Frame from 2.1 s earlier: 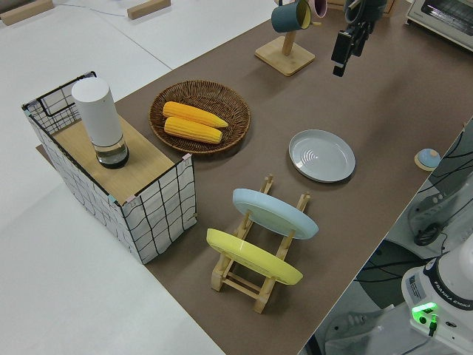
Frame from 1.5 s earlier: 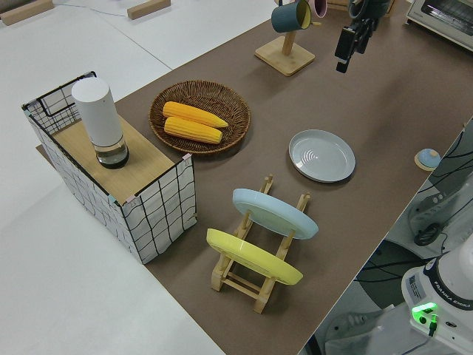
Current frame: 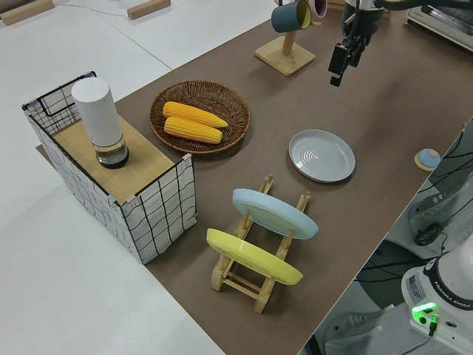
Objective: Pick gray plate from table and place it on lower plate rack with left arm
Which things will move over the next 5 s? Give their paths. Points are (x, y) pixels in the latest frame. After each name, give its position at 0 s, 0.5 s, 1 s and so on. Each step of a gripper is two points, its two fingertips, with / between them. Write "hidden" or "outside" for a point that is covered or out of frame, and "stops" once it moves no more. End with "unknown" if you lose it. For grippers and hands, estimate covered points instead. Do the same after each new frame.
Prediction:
robot's left gripper: (351, 65)/(335, 83) (349, 74)/(333, 92) (347, 80)/(332, 98) (348, 99)/(332, 117) (344, 116)/(327, 134) (343, 128)/(326, 147) (341, 136)/(324, 154) (339, 146)/(321, 164) (337, 152)/(320, 171) (335, 158)/(318, 176) (329, 166)/(312, 185)

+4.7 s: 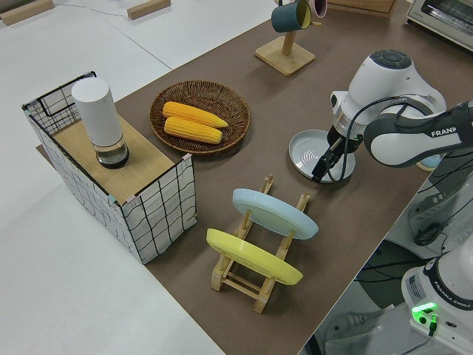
gray plate: (321, 156) (321, 156) (321, 156) (322, 156) (332, 160) (337, 160) (340, 160) (348, 155) (359, 145) (367, 138) (374, 132)
robot's left gripper: (331, 163)/(314, 181) (328, 168)/(311, 187) (327, 169)/(311, 188) (321, 174)/(313, 183) (317, 179)/(315, 181) (317, 179)/(316, 181) (323, 180)/(322, 181) (331, 169)/(330, 171) (344, 159)/(343, 161) (363, 135)/(361, 137) (366, 132)/(365, 133)

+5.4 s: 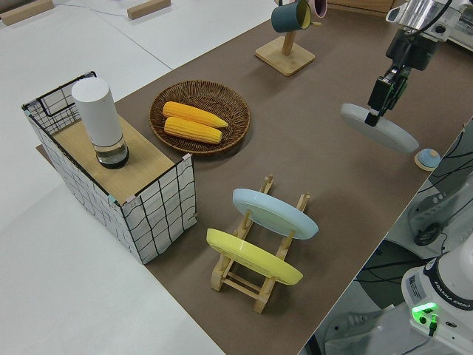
gray plate: (380, 128) (374, 133) (369, 138) (348, 150) (331, 161) (319, 169) (310, 175) (304, 179) (300, 180) (296, 180) (292, 180)
robot's left gripper: (369, 123)/(368, 123) (373, 108)/(372, 107) (361, 128)/(361, 127) (344, 145)/(343, 145) (325, 156)/(325, 155) (313, 165)/(313, 165) (309, 168)/(309, 168) (301, 175)/(301, 175) (299, 173)/(300, 172) (304, 170)/(304, 169) (302, 174)/(303, 172)

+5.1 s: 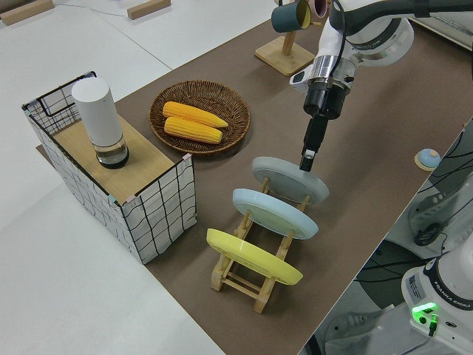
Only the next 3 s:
robot's left gripper: (302, 173)/(304, 170) (302, 166)/(307, 158) (308, 140)/(313, 138) (327, 89)/(324, 97) (347, 52)/(332, 70) (353, 30)/(334, 47) (360, 23)/(337, 38)

